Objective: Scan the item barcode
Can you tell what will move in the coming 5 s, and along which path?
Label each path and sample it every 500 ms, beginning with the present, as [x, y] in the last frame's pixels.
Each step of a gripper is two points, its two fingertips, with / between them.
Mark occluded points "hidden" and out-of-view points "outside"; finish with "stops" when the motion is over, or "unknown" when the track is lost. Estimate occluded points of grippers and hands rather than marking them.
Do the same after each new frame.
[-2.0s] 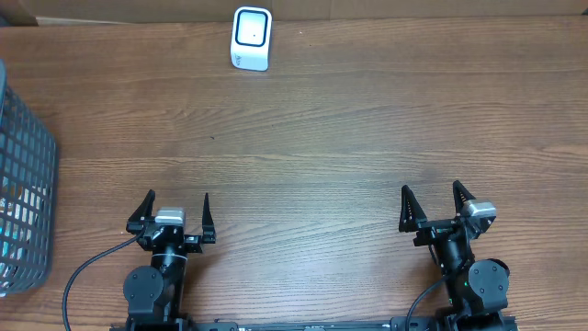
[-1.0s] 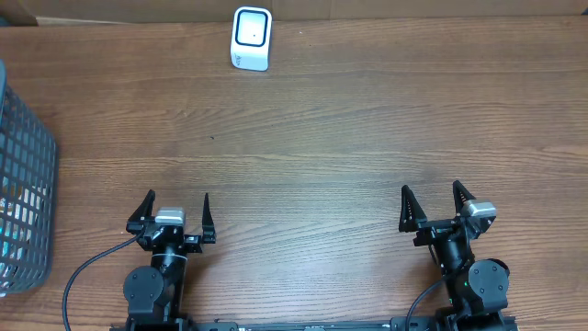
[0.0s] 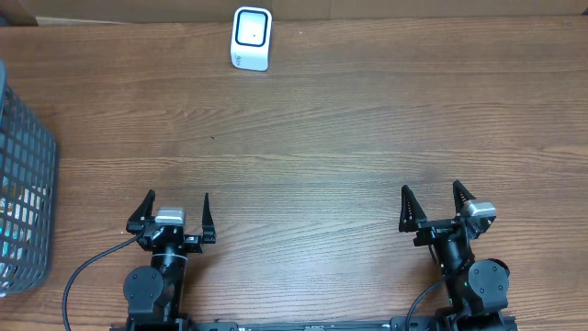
robot's left gripper: [154, 193]/[204, 196] [154, 193]/[204, 196] [154, 193]/[204, 196] [154, 193]/[204, 196] [152, 192]/[204, 195] [131, 155]/[190, 159] [154, 92]/[208, 101] [141, 98]/[189, 90] outside outside outside

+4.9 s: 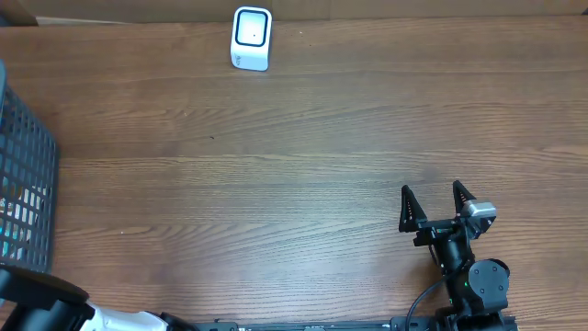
small orange packet: hidden hidden hidden hidden hidden hidden [116, 91] [219, 136] [234, 161] stops
robot's left gripper: outside outside outside outside outside outside [131, 84]/[137, 81] [224, 134]/[230, 134] [217, 148]/[242, 148] [181, 101]/[210, 95] outside

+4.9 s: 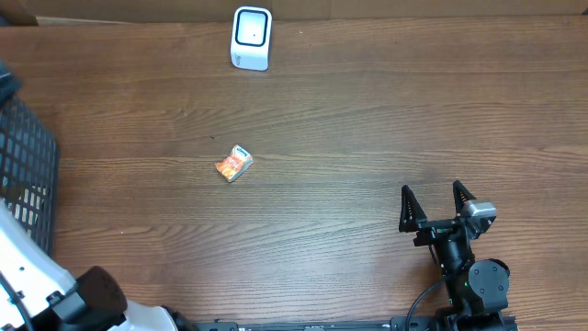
robot's left gripper: outside/[2, 81] outside outside outside outside outside outside outside outside outside [21, 88]/[27, 79]

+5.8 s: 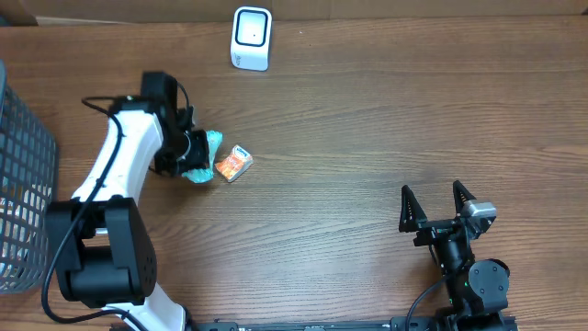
teal packet: [203, 158] [205, 177] stops
robot's left gripper: [196, 169]/[205, 167] [185, 176]/[219, 168] [174, 133]/[208, 122] [74, 67]/[111, 38] outside outside outside outside/[6, 186] outside/[18, 182] outside/[30, 180] [11, 215]/[27, 201]

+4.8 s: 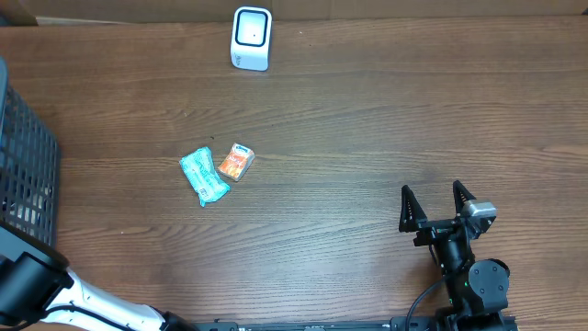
beige snack bag with clear window: hidden hidden hidden hidden [134, 52] [291, 112] [312, 143] [330, 168] [337, 170] [341, 167] [343, 165]
robot's left gripper: [0, 214]/[33, 187] [21, 212]/[22, 212] outside outside [150, 5]/[150, 5] [322, 93]/[322, 93] [355, 127]/[356, 127] [361, 148]/[361, 148] [344, 142]/[377, 149] [339, 107]/[374, 114] [170, 47]/[216, 42]

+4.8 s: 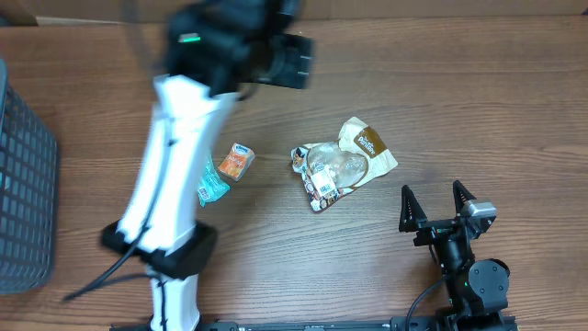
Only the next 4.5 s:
robot's left gripper: [258, 61]/[299, 65] [57, 57]/[103, 38] outside outside outside outside outside outside outside outside

